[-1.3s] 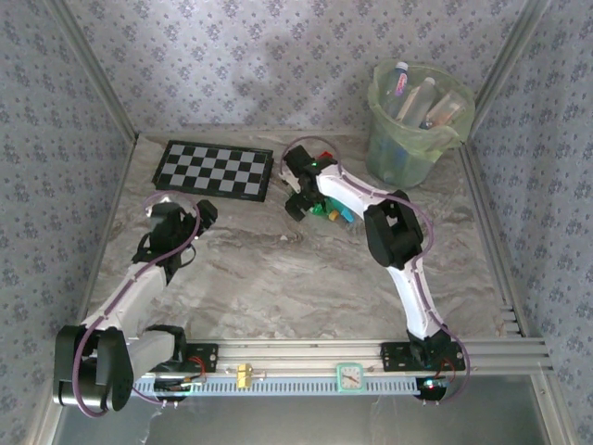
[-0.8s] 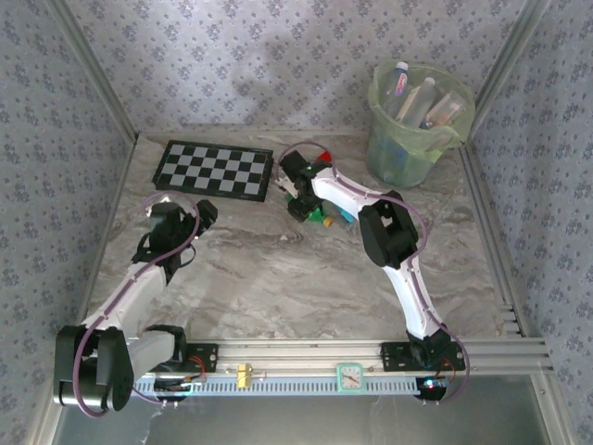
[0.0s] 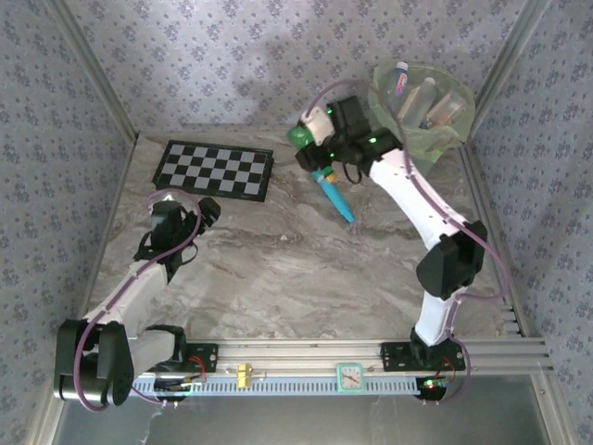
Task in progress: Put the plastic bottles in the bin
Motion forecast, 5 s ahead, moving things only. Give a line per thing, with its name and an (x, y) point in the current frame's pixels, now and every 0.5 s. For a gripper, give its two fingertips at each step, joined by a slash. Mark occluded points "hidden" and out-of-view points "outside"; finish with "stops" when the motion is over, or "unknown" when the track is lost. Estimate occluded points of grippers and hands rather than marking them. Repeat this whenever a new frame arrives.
green plastic bottle with yellow cap: (311, 153) (358, 118) (404, 83) (409, 89) (413, 95) (408, 95) (405, 98) (417, 104) (428, 109) (426, 108) (416, 101)
left gripper: (208, 199)/(219, 210) (223, 196)/(233, 207) (238, 192)/(247, 204) (237, 192)/(246, 205) stops
right gripper: (305, 158)/(320, 146) (349, 121)/(367, 114) (394, 84)/(415, 82) (398, 87)/(420, 85) (403, 91)/(424, 89) (397, 97)/(420, 94) (392, 96)/(416, 94) (407, 95)/(429, 96) (422, 95)/(443, 101) (421, 94)/(442, 100) (410, 96)/(429, 94)

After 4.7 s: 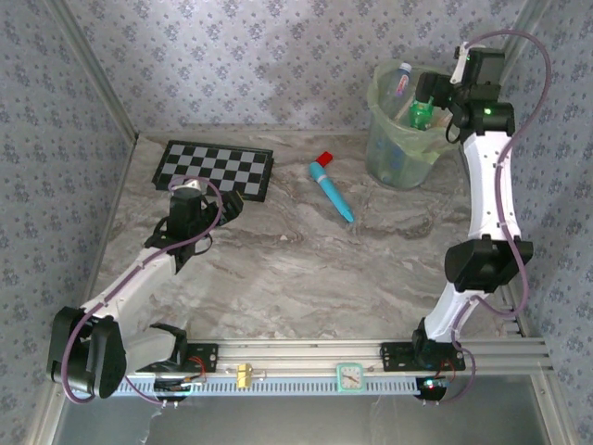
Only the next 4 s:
green plastic bottle with yellow cap: (423, 106) (412, 97) (391, 97) stops
left gripper: (233, 192)/(242, 204) (233, 192)/(242, 204) (232, 191)/(241, 202) (211, 194)/(223, 203) (190, 197)/(205, 204) (175, 204)/(194, 207) (170, 210)/(196, 210) (168, 209)/(200, 209) (168, 210)/(201, 210)
right gripper: (418, 94)/(438, 98) (404, 98)/(423, 92) (387, 98)/(404, 87) (396, 149)/(416, 141) (404, 199)/(429, 194) (409, 228)/(439, 226) (411, 226)/(445, 226) stops

